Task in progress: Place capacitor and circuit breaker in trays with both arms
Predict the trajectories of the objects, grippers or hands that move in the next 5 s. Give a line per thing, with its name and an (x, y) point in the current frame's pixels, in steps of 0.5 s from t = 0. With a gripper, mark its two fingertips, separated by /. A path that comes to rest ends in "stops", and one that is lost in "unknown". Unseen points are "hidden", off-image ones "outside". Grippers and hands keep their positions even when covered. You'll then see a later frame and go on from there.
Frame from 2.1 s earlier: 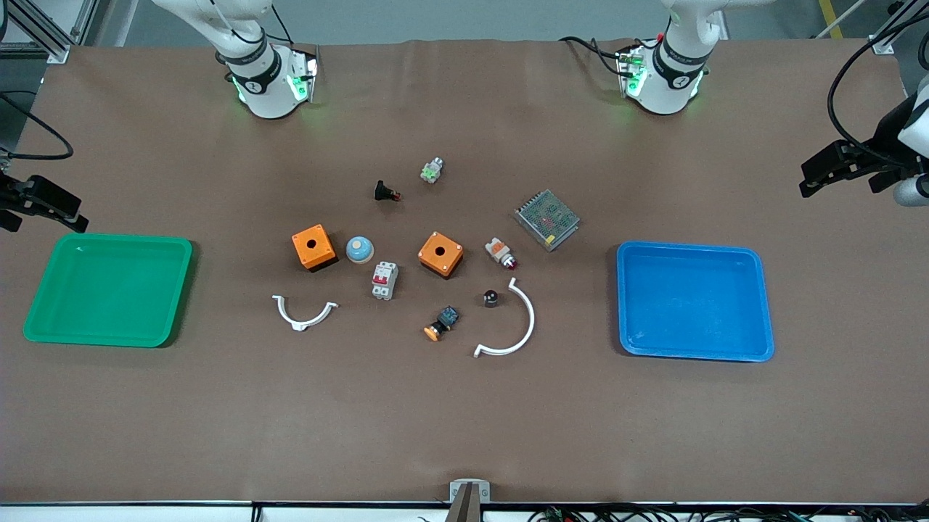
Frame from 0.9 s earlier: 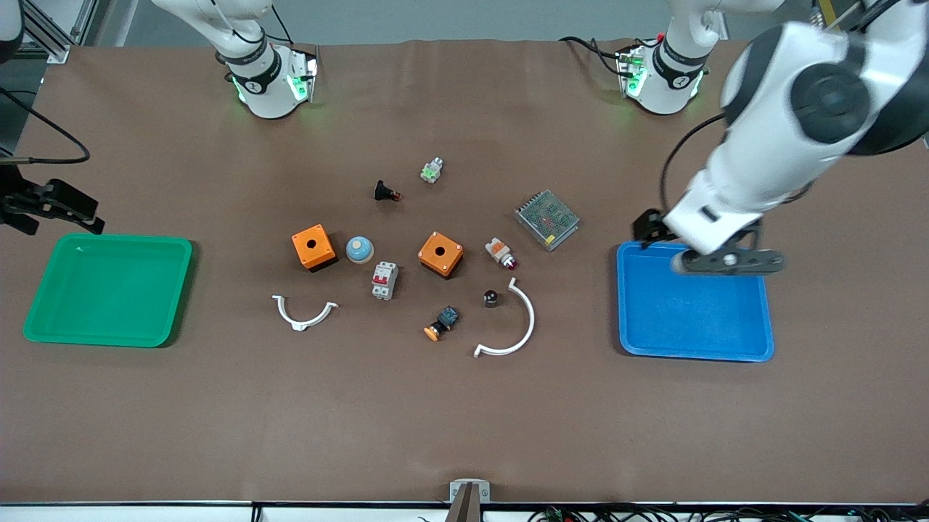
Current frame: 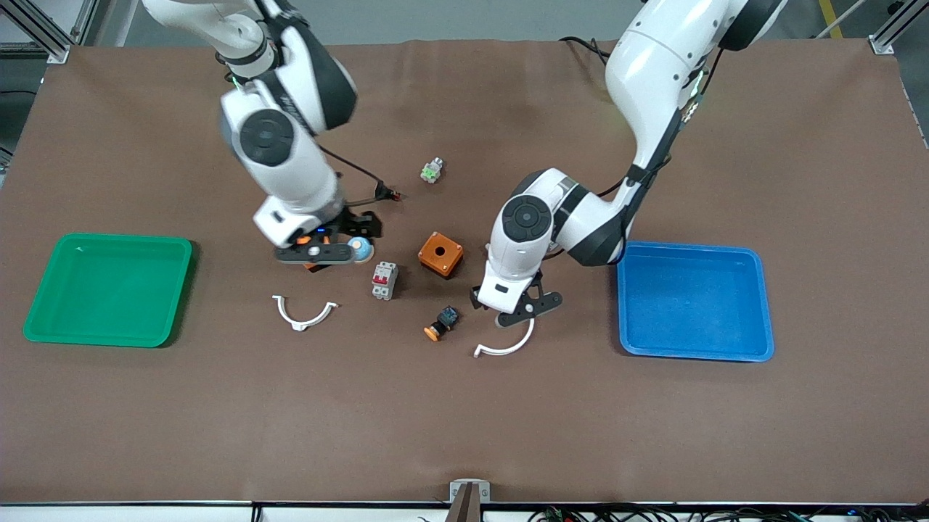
white and red circuit breaker: (385, 280) (385, 280) (385, 280) (385, 280) (384, 280) (380, 281) (375, 282) (330, 278) (225, 275) (125, 280) (94, 282)
robot's left gripper: (484, 305)/(517, 292) (477, 301)/(499, 293) (475, 298)/(495, 291) (480, 298)/(492, 293) (497, 314)/(511, 308) (592, 333)/(608, 327) (656, 334)/(670, 329) (694, 323)/(708, 318) (690, 312)/(703, 307) (684, 309)/(698, 304) (691, 312)/(729, 300)
robot's right gripper: (323, 240)/(368, 240) (379, 256)/(419, 257) (370, 269)/(408, 271) (368, 283)/(402, 285) (375, 287)/(399, 288) (367, 283)/(389, 284) (364, 284)/(381, 285) (334, 276)/(352, 277) (211, 286)/(230, 286) (99, 284)/(118, 282) (67, 290)/(85, 288)

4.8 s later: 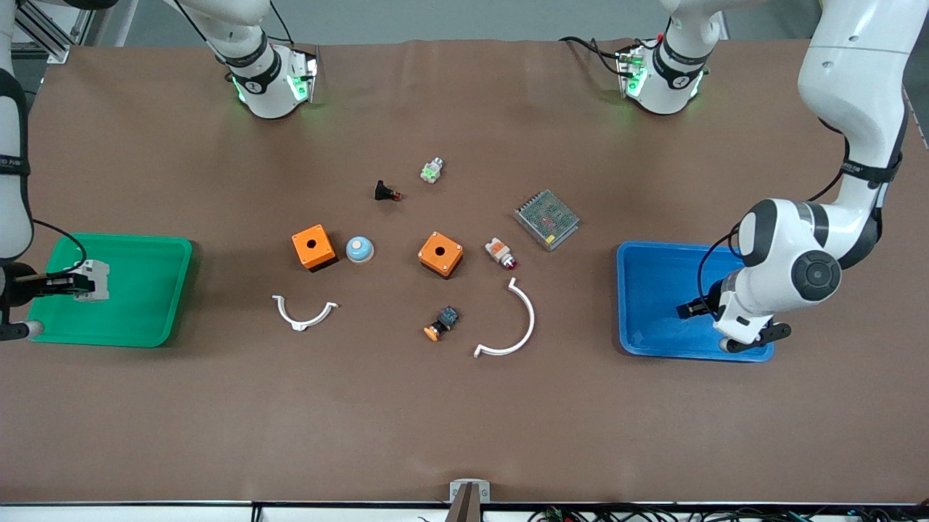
robot's left gripper: (683, 311)/(711, 302) (714, 304)/(758, 296) (755, 296)/(808, 291) (792, 262)/(854, 258) (786, 201)/(853, 199) (782, 181)/(845, 179) (773, 173)/(836, 170) (769, 166)/(832, 163) (786, 160)/(851, 157) stops
robot's right gripper: (73, 288)/(92, 286) (75, 291)/(93, 290) (74, 298)/(91, 297) (83, 296)/(99, 296) (89, 297)/(105, 296) (58, 293)/(97, 292) (40, 246)/(87, 248) (77, 199)/(132, 201) (68, 177)/(126, 179) (32, 188)/(93, 192) (33, 197)/(93, 202)

